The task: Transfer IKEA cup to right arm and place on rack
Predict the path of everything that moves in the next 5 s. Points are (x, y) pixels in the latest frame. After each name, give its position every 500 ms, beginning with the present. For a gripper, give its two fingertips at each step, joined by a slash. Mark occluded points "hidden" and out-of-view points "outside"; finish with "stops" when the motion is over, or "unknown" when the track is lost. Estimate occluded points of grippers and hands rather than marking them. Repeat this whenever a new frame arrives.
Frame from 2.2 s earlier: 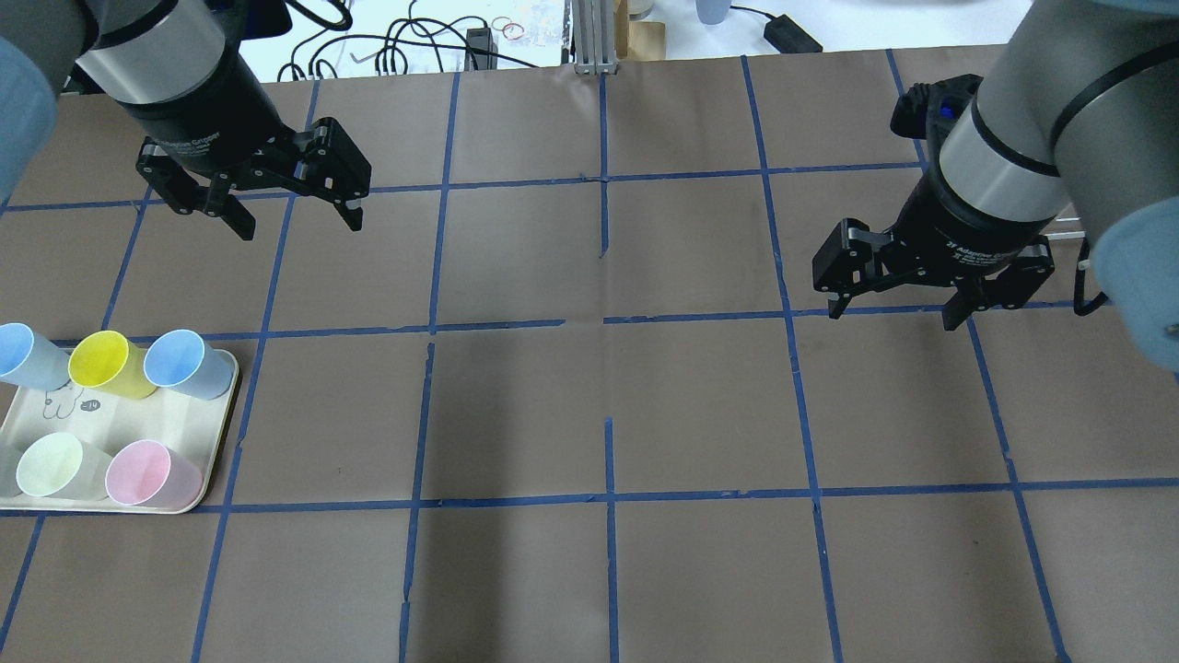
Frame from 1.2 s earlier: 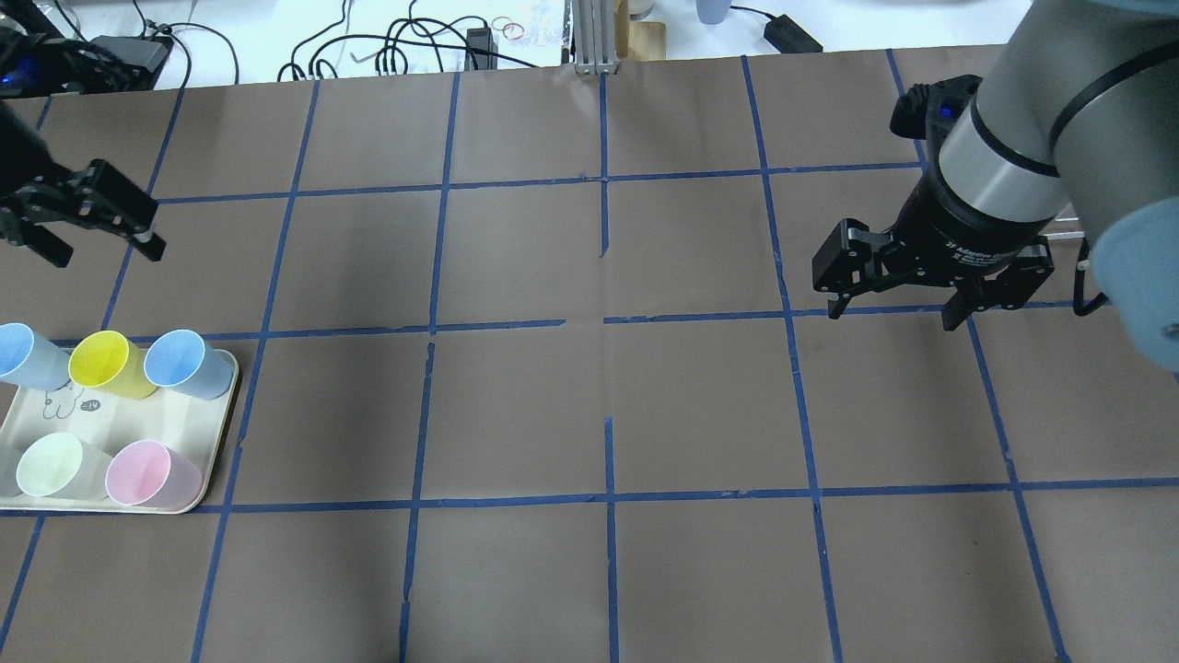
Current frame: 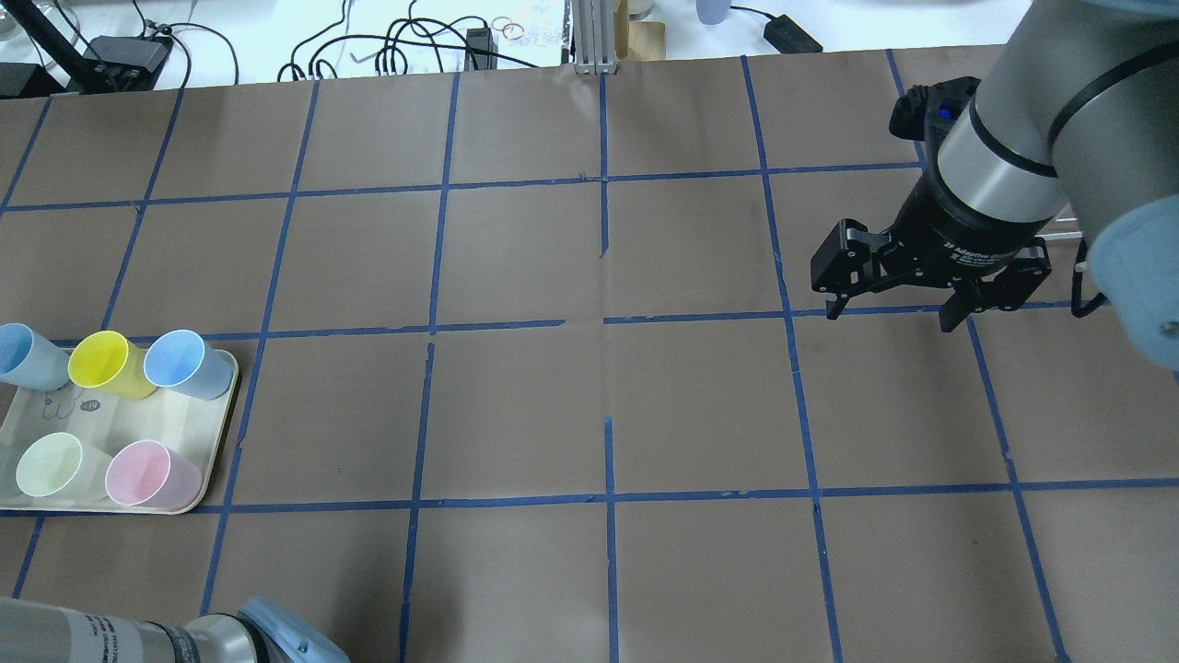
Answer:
white cup: hidden hidden hidden hidden hidden hidden hidden (37, 297) (231, 241) (349, 223) (463, 208)
robot's left gripper: outside outside outside outside outside outside outside outside (205, 251)/(205, 250) (377, 231)/(377, 230) (487, 243)/(487, 241)
robot's right gripper: (836, 309)/(939, 321) (748, 284)/(839, 311) (648, 233)/(724, 288) (614, 185)/(672, 262) (606, 149)/(647, 239) (597, 126)/(626, 227) (597, 96)/(605, 206) (596, 96)/(600, 195) (600, 110)/(603, 208) (603, 121)/(604, 219) (605, 127)/(605, 222)

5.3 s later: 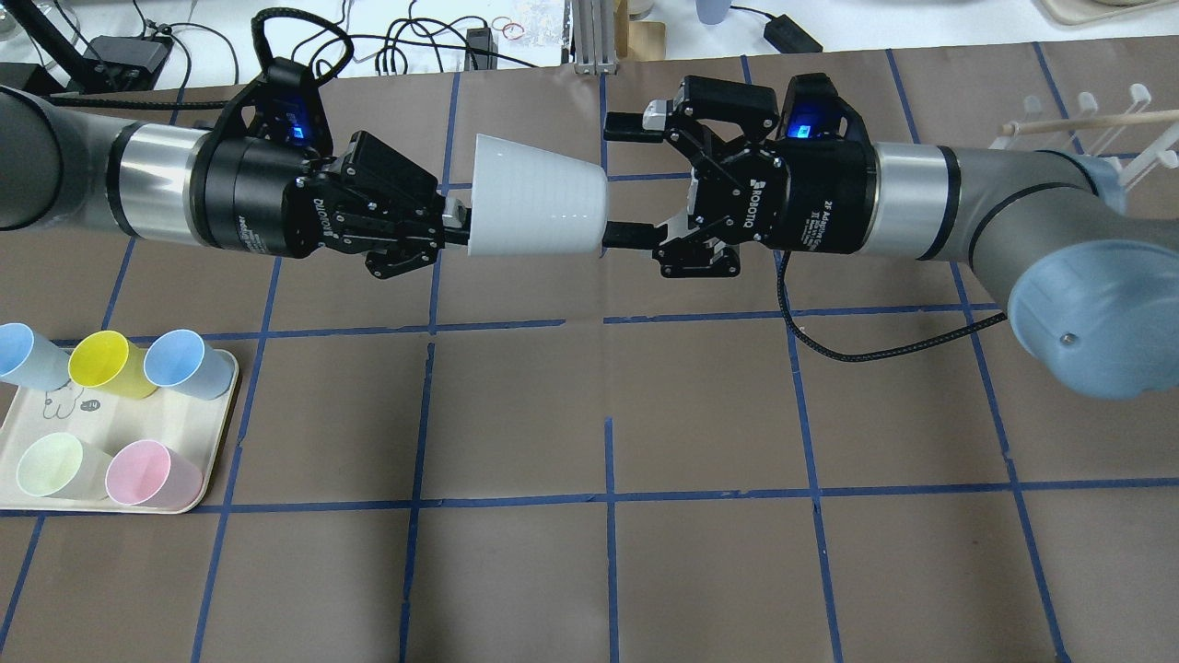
white cup: (536, 199) (544, 207) (545, 212) (545, 211) (547, 207) (546, 204) (544, 202) (543, 195) (558, 175) (631, 154) (747, 168)
robot's left gripper: (507, 235)/(507, 233) (516, 243)/(516, 241) (518, 246)/(518, 244) (518, 244)/(518, 243) (519, 238)/(519, 236) (519, 238)/(519, 236) (519, 238)/(519, 236) (519, 238)/(519, 236) (517, 248)/(517, 224) (490, 260)/(486, 186) (478, 267)/(488, 191)
robot's right gripper: (605, 131)/(604, 229) (603, 138)/(602, 241) (597, 147)/(597, 253) (591, 162)/(592, 265) (586, 158)/(588, 262) (583, 156)/(584, 257) (579, 164)/(581, 251) (578, 166)/(580, 246) (587, 144)/(587, 224) (657, 107)/(652, 187) (774, 123)/(777, 194)

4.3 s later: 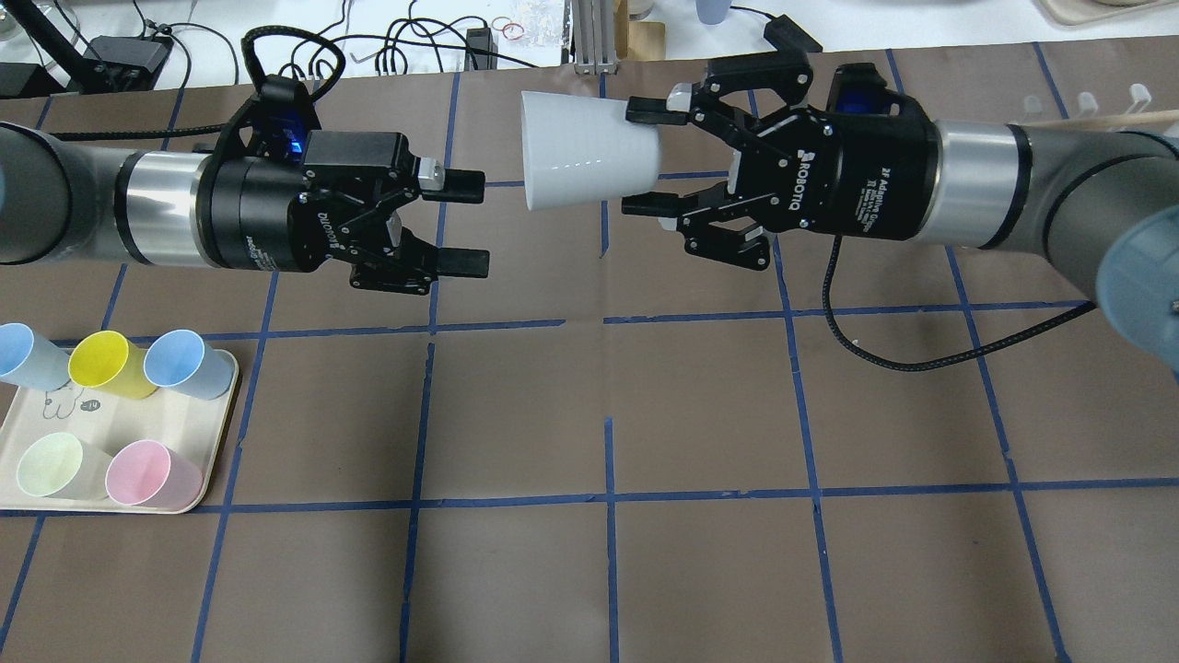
white cup: (588, 149) (704, 163) (822, 201) (932, 233) (1008, 222) (1067, 202) (1106, 185) (1088, 178) (1082, 173) (1069, 182) (1056, 192)
robot's left gripper: (500, 259)/(497, 199) (483, 261)/(484, 182) (465, 274)/(497, 213) (437, 276)/(500, 254) (404, 234)/(486, 241) (320, 204)/(409, 201) (256, 217)/(350, 208) stops
robot's right gripper: (622, 119)/(620, 200) (732, 103)/(728, 179) (831, 170)/(857, 226) (942, 207)/(993, 231) (1023, 196)/(1083, 196) (1075, 178)/(1136, 167) (1113, 168)/(1172, 157) (1094, 163)/(1149, 154) (1087, 158)/(1141, 149) (1077, 162)/(1129, 153) (1061, 176)/(1111, 168)

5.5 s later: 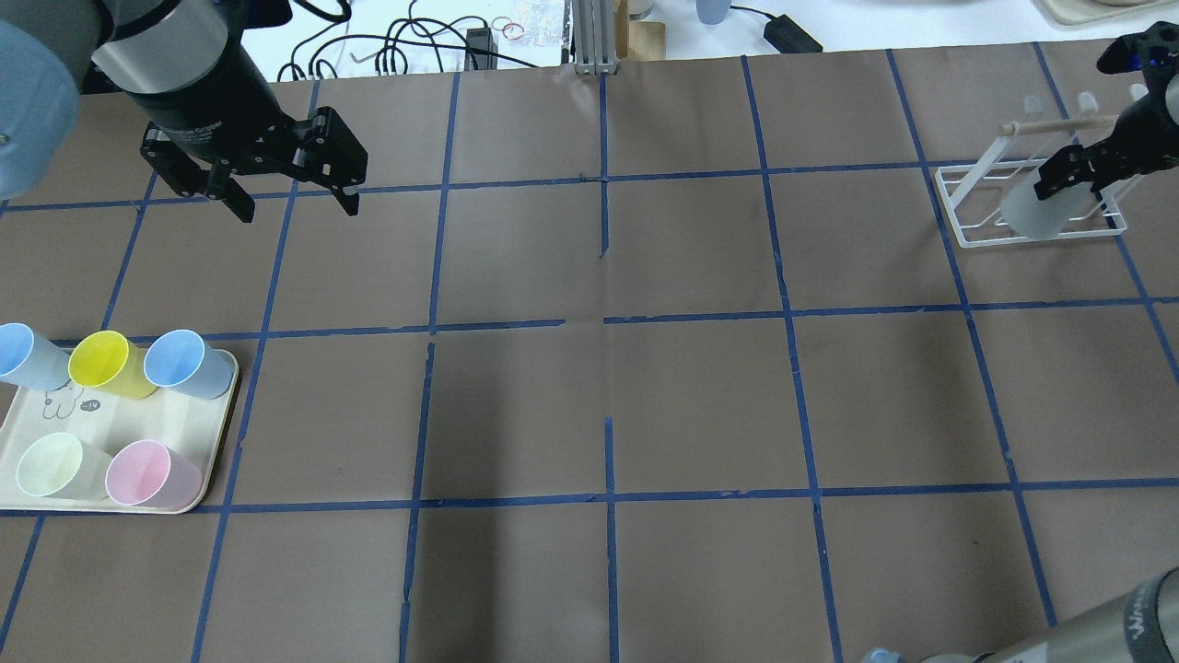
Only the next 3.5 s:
robot's right gripper: (1050, 187)/(1098, 180) (1045, 187)/(1105, 179) (1059, 175)/(1137, 169) (1013, 183)/(1105, 194) (878, 213)/(975, 227) (816, 242)/(914, 250) (844, 280)/(951, 284) (847, 282)/(955, 286)

